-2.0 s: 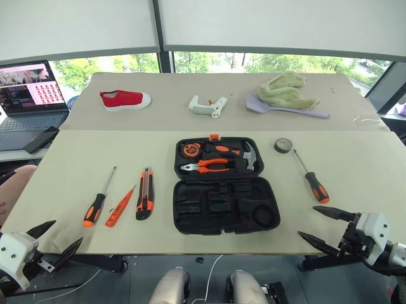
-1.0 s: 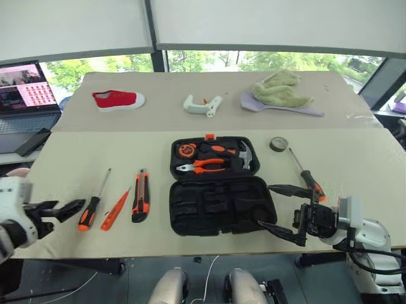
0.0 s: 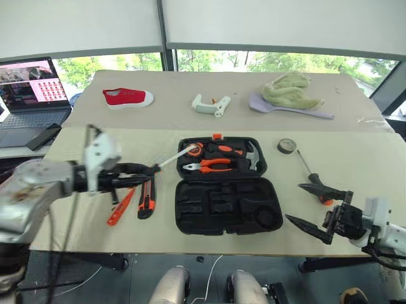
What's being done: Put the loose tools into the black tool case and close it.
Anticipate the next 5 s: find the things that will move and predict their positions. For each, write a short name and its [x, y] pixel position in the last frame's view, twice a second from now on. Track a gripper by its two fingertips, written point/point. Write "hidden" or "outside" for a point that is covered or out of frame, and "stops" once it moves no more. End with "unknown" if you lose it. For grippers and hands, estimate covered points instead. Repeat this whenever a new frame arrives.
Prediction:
black and orange screwdriver: [155, 168] [215, 185] [217, 188] [215, 186] [214, 187] [213, 187] [212, 187] [214, 187] [211, 187] stops
black and orange screwdriver: [316, 181] [308, 176] [310, 178] [311, 178] [312, 179] [311, 178] [309, 177] [315, 176] [292, 170] [243, 174] [231, 189]
orange voltage tester pen: [122, 206] [114, 210] hidden hidden hidden hidden [117, 210] hidden hidden [112, 212] [113, 212]
orange and black utility knife: [147, 193] [141, 196] [143, 194] [143, 194] [145, 194] [144, 195] [143, 196] [144, 196] [141, 197] stops
roll of black tape: [287, 146] [278, 143] [281, 144] [281, 144] [283, 145] [281, 145] [279, 144] [279, 144] [272, 141] stops
black tool case: [226, 187] [220, 186] [222, 186] [222, 186] [223, 186] [222, 186] [221, 186] [223, 186] [219, 186] stops
left gripper: [152, 168]/[151, 177] [205, 182]/[204, 189] [209, 185]/[208, 191] [215, 184]/[215, 188] [213, 179]/[215, 184] [190, 169]/[197, 186] [159, 187]/[163, 220] [166, 185]/[171, 220] [160, 186]/[166, 220] [152, 188]/[161, 220] [152, 189]/[163, 221]
right gripper: [298, 185]/[285, 215] [298, 191]/[283, 219] [297, 189]/[282, 218] [297, 190]/[282, 217] [303, 193]/[287, 218] [339, 200]/[316, 217] [351, 205]/[326, 215] [332, 177]/[314, 184] [302, 172]/[296, 180] [254, 170]/[255, 182] [242, 181]/[244, 192]

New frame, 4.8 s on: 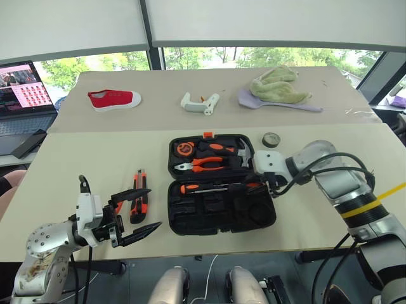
black and orange screwdriver: [232, 187] [228, 192] [227, 193] [226, 193] [224, 194] [224, 194] [224, 194] [224, 194] [226, 194] [225, 194] [222, 193]
orange voltage tester pen: [114, 212] [112, 213] [112, 213] [112, 213] [111, 213] [111, 213] [111, 212] [111, 210] [120, 202] [162, 199] [194, 204]
left gripper: [152, 190]/[162, 222] [154, 187]/[164, 219] [155, 187]/[167, 218] [153, 190]/[165, 221] [138, 194]/[153, 222] [46, 233]/[71, 242] [59, 229]/[79, 234] [91, 218]/[101, 221] [118, 201]/[123, 207] [159, 195]/[161, 204] [189, 200]/[190, 208]
right gripper: [244, 180]/[246, 190] [239, 183]/[241, 194] [237, 176]/[240, 187] [223, 187]/[224, 192] [219, 188]/[219, 192] [266, 180]/[262, 208] [263, 181]/[260, 215] [251, 182]/[250, 219] [254, 180]/[253, 217] [271, 181]/[267, 216] [278, 186]/[272, 219]

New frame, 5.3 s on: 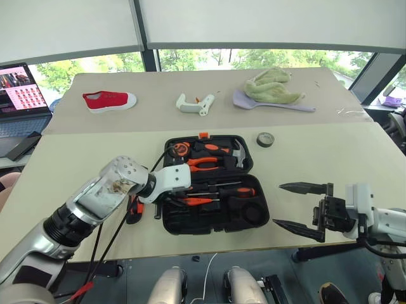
orange and black utility knife: [134, 198] [138, 196] [138, 196] [140, 195] [140, 195] [140, 195] [138, 196] [136, 198] [138, 197] [141, 196] [142, 192]
left gripper: [187, 198]/[187, 206] [202, 197]/[202, 206] [198, 193]/[199, 197] [203, 199]/[203, 202] [201, 197]/[201, 200] [199, 195]/[198, 198] [190, 194]/[190, 197] [164, 190]/[167, 193] [126, 192]/[141, 198] [112, 193]/[136, 196] [134, 194]/[154, 194]
right gripper: [278, 186]/[272, 220] [278, 184]/[273, 217] [277, 186]/[272, 219] [277, 186]/[271, 219] [277, 186]/[271, 218] [277, 186]/[271, 217] [279, 185]/[273, 216] [285, 181]/[278, 212] [282, 181]/[277, 214] [276, 182]/[272, 216] [280, 188]/[275, 221]

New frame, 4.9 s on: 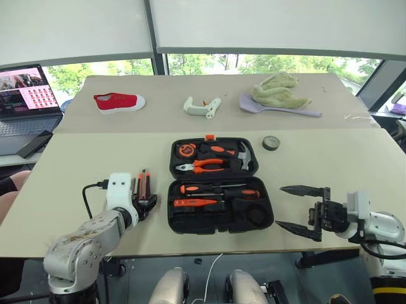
orange and black utility knife: [143, 195] [136, 178] [197, 210] [208, 218] [208, 221] [207, 221] [207, 221] [205, 222] stops
roll of black tape: [271, 143] [270, 143] [268, 142] [269, 142] [270, 143] [270, 143] [270, 143] [267, 142] [264, 141] stops
left gripper: [136, 198]/[156, 196] [129, 179]/[143, 186] [184, 210]/[190, 220] [195, 217]/[199, 228] [207, 205]/[212, 228] [205, 197]/[209, 214] [203, 189]/[206, 200] [162, 167]/[175, 184] [126, 168]/[145, 188] [147, 158]/[164, 179] [151, 159]/[169, 181]
right gripper: [279, 188]/[275, 221] [284, 188]/[278, 220] [297, 193]/[288, 226] [299, 191]/[289, 223] [301, 189]/[290, 220] [308, 191]/[295, 219] [316, 193]/[299, 218] [333, 184]/[313, 202] [323, 146]/[303, 165] [270, 132]/[259, 153] [257, 134]/[252, 158]

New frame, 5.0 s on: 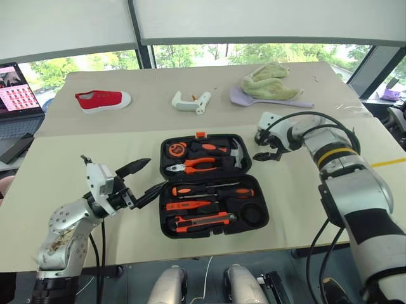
black and orange screwdriver: [202, 187] [200, 187] [199, 187] [199, 188] [202, 187] [203, 187] [204, 187] [204, 187] [204, 187] [204, 189] [206, 196]
black and orange screwdriver: [221, 194] [219, 194] [218, 194] [217, 194] [221, 194] [221, 194] [222, 194] [222, 194] [223, 194] [222, 195] [224, 202]
orange voltage tester pen: [190, 205] [188, 205] [188, 205] [187, 206] [190, 205] [191, 204] [192, 204] [192, 204] [193, 204] [192, 206] [193, 213]
orange and black utility knife: [202, 222] [200, 222] [199, 222] [199, 222] [202, 222] [203, 221] [204, 221] [204, 221] [204, 221] [204, 224] [206, 231]
roll of black tape: [263, 139] [259, 143] [255, 136] [252, 138] [251, 201] [255, 209] [253, 212] [254, 213] [254, 214] [255, 215] [258, 222]
black tool case: [211, 187] [209, 187] [207, 187] [207, 187] [211, 186] [211, 186] [213, 186] [213, 186] [213, 186] [212, 188] [214, 194]
left gripper: [151, 159]/[169, 181] [150, 161]/[168, 183] [152, 165]/[169, 186] [155, 185]/[165, 214] [160, 205]/[168, 238] [163, 205]/[171, 238] [151, 198]/[164, 226] [124, 185]/[142, 203] [142, 181]/[147, 186] [163, 185]/[164, 187] [159, 184]/[160, 187]
right gripper: [257, 134]/[252, 158] [253, 141]/[253, 151] [250, 133]/[249, 144] [250, 142]/[247, 149] [251, 204]/[251, 215] [255, 209]/[254, 222] [255, 200]/[256, 215] [270, 182]/[268, 193] [264, 170]/[263, 174] [251, 174]/[251, 177] [255, 177]/[256, 180]

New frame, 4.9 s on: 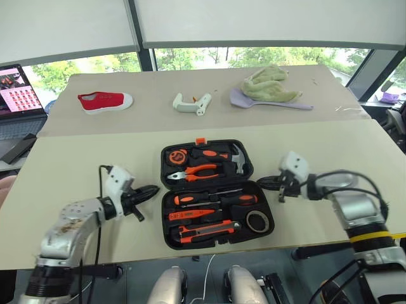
black and orange screwdriver: [206, 196] [206, 196] [206, 196] [206, 189] [205, 208] hidden hidden hidden hidden hidden hidden
black and orange screwdriver: [224, 202] [225, 202] [225, 202] [224, 194] [223, 215] hidden hidden hidden hidden hidden hidden
orange voltage tester pen: [193, 213] [193, 213] [193, 213] [193, 205] [192, 225] hidden hidden hidden hidden hidden hidden
orange and black utility knife: [206, 231] [207, 231] [207, 231] [206, 222] [203, 246] hidden hidden hidden hidden hidden hidden
roll of black tape: [258, 222] [258, 222] [258, 222] [258, 213] [258, 240] hidden hidden hidden hidden hidden hidden
black tool case: [214, 194] [214, 194] [214, 194] [214, 182] [218, 219] [219, 228] [218, 228] [207, 193] stops
left gripper: [158, 186]/[160, 189] [162, 175]/[163, 181] [180, 168]/[170, 174] [162, 163]/[166, 167] [154, 197]/[160, 199] [129, 192]/[138, 206] [169, 186]/[170, 188] [161, 198]/[161, 201] [191, 191]/[191, 194] [220, 184]/[220, 187] [218, 185]/[218, 188]
right gripper: [256, 181]/[257, 184] [250, 160]/[250, 164] [245, 163]/[244, 167] [250, 155]/[250, 159] [274, 189]/[268, 195] [296, 204]/[292, 225] [265, 267]/[265, 270] [244, 196]/[244, 199] [247, 199]/[247, 202] [250, 203]/[251, 205] [239, 201]/[239, 204]

